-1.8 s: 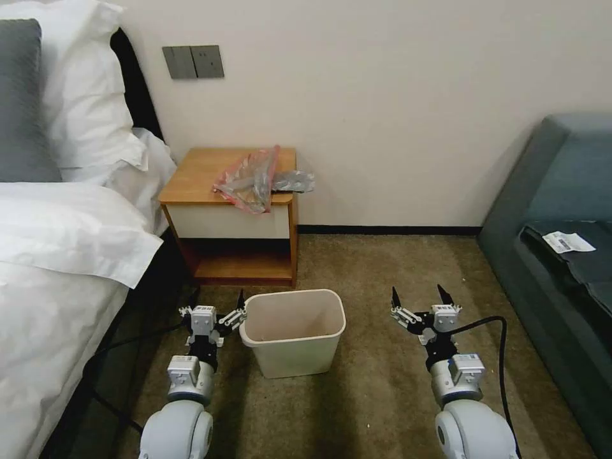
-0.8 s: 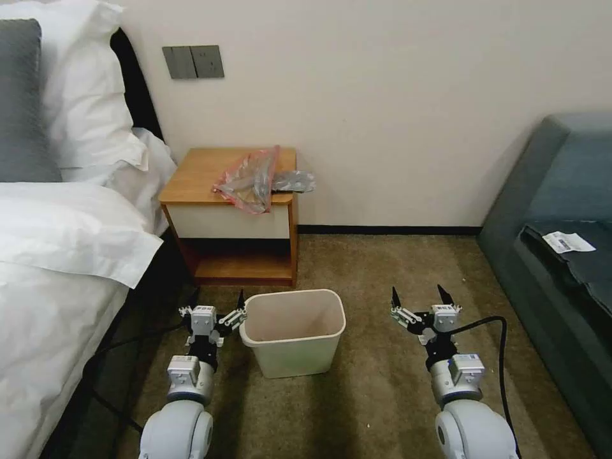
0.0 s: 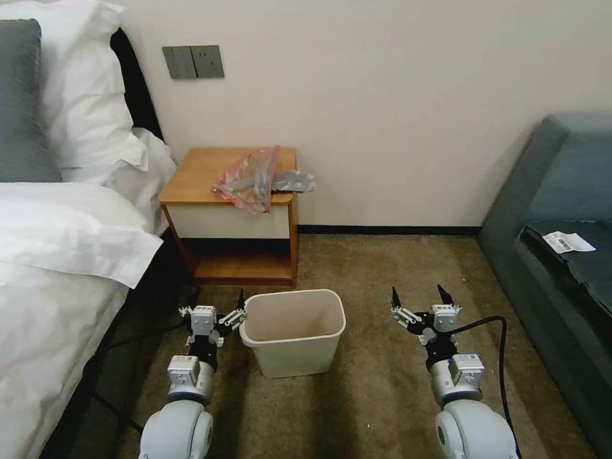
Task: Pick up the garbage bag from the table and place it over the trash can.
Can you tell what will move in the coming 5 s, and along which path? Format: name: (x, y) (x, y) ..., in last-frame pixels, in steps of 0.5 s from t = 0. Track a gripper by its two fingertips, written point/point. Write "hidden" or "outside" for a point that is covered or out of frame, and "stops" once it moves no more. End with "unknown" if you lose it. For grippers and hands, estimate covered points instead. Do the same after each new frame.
translucent garbage bag with red rim: (259, 180) (259, 180) (259, 180) (259, 180) (259, 180) (259, 180) (259, 180) (259, 182) (259, 183) (258, 207) (256, 264)
robot's left gripper: (199, 288)/(242, 290) (133, 286)/(183, 283) (130, 277)/(178, 273) (151, 271)/(195, 272) (170, 272)/(210, 274) (179, 272)/(219, 273) (183, 272)/(222, 271) (181, 272)/(221, 270) (176, 271)/(216, 269) (156, 265)/(198, 261) (152, 261)/(193, 255)
robot's right gripper: (440, 288)/(395, 289) (449, 273)/(403, 277) (438, 246)/(390, 254) (361, 206)/(324, 231) (320, 188)/(301, 218) (316, 162)/(302, 193) (308, 163)/(298, 190) (303, 171)/(299, 182) (302, 180)/(301, 180) (300, 199)/(300, 199) (287, 248)/(287, 248)

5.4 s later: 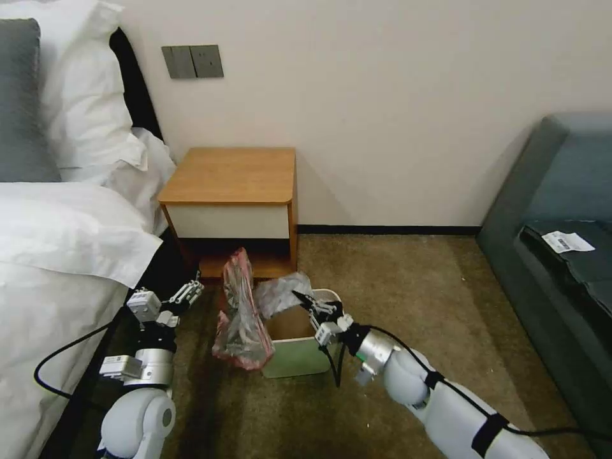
translucent garbage bag with red rim: (254, 310) (256, 318) (257, 321) (262, 319) (264, 317) stops
robot's left gripper: (154, 264)/(195, 258) (161, 267)/(202, 261) (173, 270)/(213, 266) (177, 273)/(216, 268) (196, 273)/(231, 263) (228, 303)/(260, 292) (237, 321)/(266, 309) (232, 323)/(259, 309) (234, 324)/(261, 311) (237, 326)/(256, 317) (250, 326)/(254, 324)
robot's right gripper: (294, 291)/(294, 291) (311, 309)/(310, 312) (318, 303)/(310, 329) (330, 274)/(330, 316) (338, 274)/(340, 319) (330, 251)/(314, 292) (326, 259)/(310, 300) (331, 266)/(315, 308) (333, 270)/(316, 312) (335, 271)/(318, 313) (338, 269)/(321, 312)

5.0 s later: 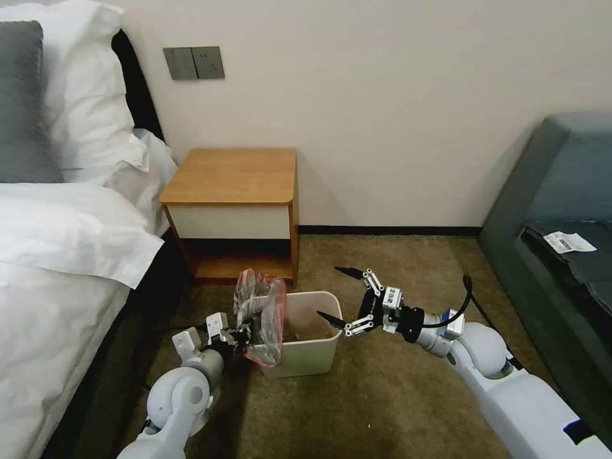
translucent garbage bag with red rim: (267, 318) (263, 317) (257, 304) (251, 295) (251, 296) (249, 295) (246, 291) (247, 289) (254, 287) (262, 281) (262, 280)
beige plastic trash can: (291, 334) (285, 325) (280, 312) (277, 301) (277, 302) (277, 300) (273, 296) (271, 296) (268, 293) (265, 288) (260, 283)
robot's left gripper: (250, 326)/(254, 324) (240, 318)/(243, 317) (228, 287)/(232, 287) (226, 285)/(230, 285) (225, 285)/(229, 285) (223, 285)/(227, 284) (220, 283)/(224, 282) (219, 283)/(223, 282) (212, 283)/(216, 282) (208, 281)/(211, 280) (198, 272)/(201, 271)
robot's right gripper: (338, 269)/(321, 312) (343, 253)/(319, 290) (321, 243)/(283, 261) (289, 255)/(252, 270) (288, 249)/(255, 257) (276, 252)/(256, 256) (267, 253)/(264, 253) (277, 245)/(277, 245) (309, 241)/(309, 241) (333, 240)/(333, 240) (341, 253)/(340, 253)

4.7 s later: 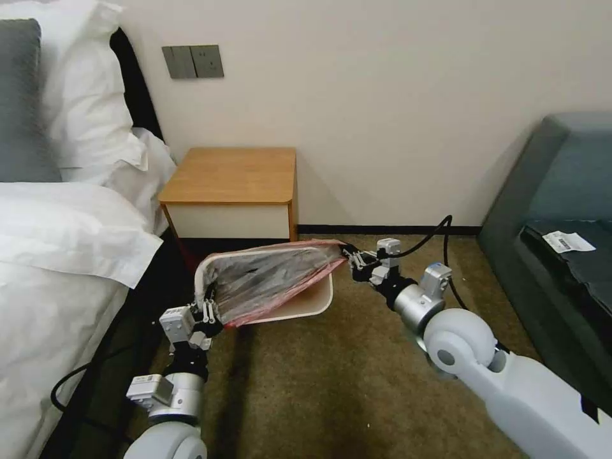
translucent garbage bag with red rim: (265, 278) (260, 280) (255, 283) (255, 280) (256, 275) (255, 273) (252, 274) (248, 271) (240, 262) (234, 256) (234, 255)
beige plastic trash can: (264, 285) (257, 282) (251, 280) (249, 276) (249, 272) (247, 270) (245, 270) (241, 267) (235, 258) (230, 253) (230, 252)
robot's left gripper: (206, 277)/(210, 276) (194, 272)/(198, 270) (190, 275)/(193, 273) (188, 283)/(191, 281) (189, 277)/(192, 275) (195, 285)/(198, 284) (186, 275)/(189, 273) (177, 270)/(180, 267) (178, 270)/(179, 268) (181, 278)/(183, 276) (182, 277)/(183, 275)
robot's right gripper: (341, 242)/(341, 242) (336, 262)/(335, 262) (323, 273)/(323, 273) (326, 257)/(326, 257) (329, 248)/(329, 248) (342, 226)/(342, 226) (342, 235)/(342, 235) (321, 264)/(321, 264) (319, 277)/(311, 281) (333, 254)/(305, 265) (331, 243)/(302, 239)

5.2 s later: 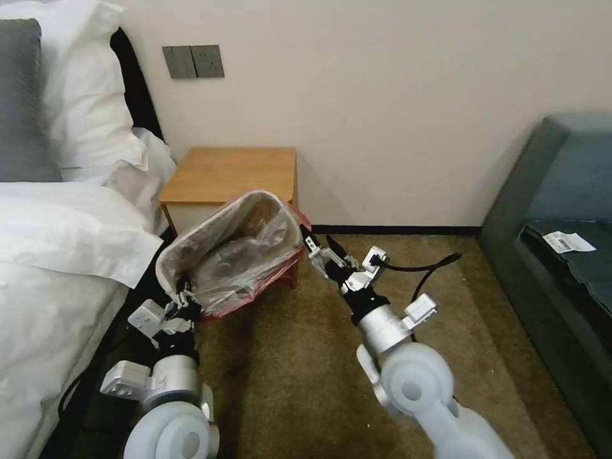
translucent garbage bag with red rim: (234, 253) (233, 252) (233, 254) (231, 252) (238, 249) (250, 253) (262, 258) (246, 245) (252, 271) (260, 293) (271, 295)
beige plastic trash can: (230, 251) (229, 249) (229, 251) (229, 247) (238, 245) (251, 251) (262, 258) (245, 245) (251, 272) (260, 297) (272, 299)
robot's left gripper: (182, 276)/(183, 274) (180, 276)/(182, 274) (180, 275)/(182, 273) (180, 272)/(182, 271) (189, 270)/(190, 269) (207, 278)/(209, 276) (211, 279)/(212, 278) (198, 269)/(199, 267) (202, 284)/(203, 283) (207, 284)/(209, 284) (219, 287)/(222, 286)
robot's right gripper: (329, 239)/(304, 228) (312, 229)/(296, 217) (303, 223)/(297, 219) (302, 220)/(302, 220) (313, 218)/(313, 218) (326, 225)/(326, 225) (334, 231)/(334, 231) (354, 232)/(342, 230) (349, 217)/(310, 240) (300, 270)/(294, 283) (272, 290)/(272, 290)

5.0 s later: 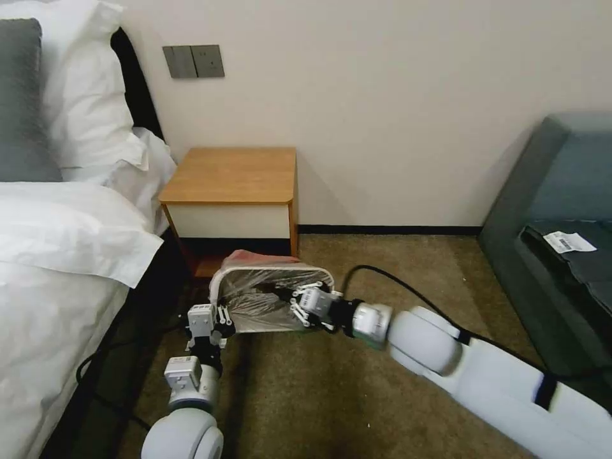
translucent garbage bag with red rim: (271, 295) (273, 300) (271, 301) (270, 302) (277, 312) (297, 336) (300, 337) (298, 332) stops
beige plastic trash can: (272, 299) (274, 304) (272, 305) (270, 306) (276, 316) (296, 337) stops
robot's left gripper: (219, 287)/(222, 286) (221, 292)/(223, 292) (222, 292)/(224, 292) (223, 294)/(225, 294) (222, 302)/(224, 302) (249, 333)/(250, 333) (255, 338)/(259, 337) (247, 337)/(270, 331) (238, 331)/(273, 321) (212, 289)/(251, 284) (210, 280)/(249, 280)
robot's right gripper: (272, 290)/(272, 290) (256, 303)/(256, 303) (261, 289)/(261, 289) (252, 289)/(252, 289) (281, 279)/(281, 279) (341, 213)/(318, 228) (354, 216)/(310, 244) (354, 229)/(310, 252) (382, 247)/(338, 254) (380, 260)/(337, 265) (384, 272)/(342, 275)

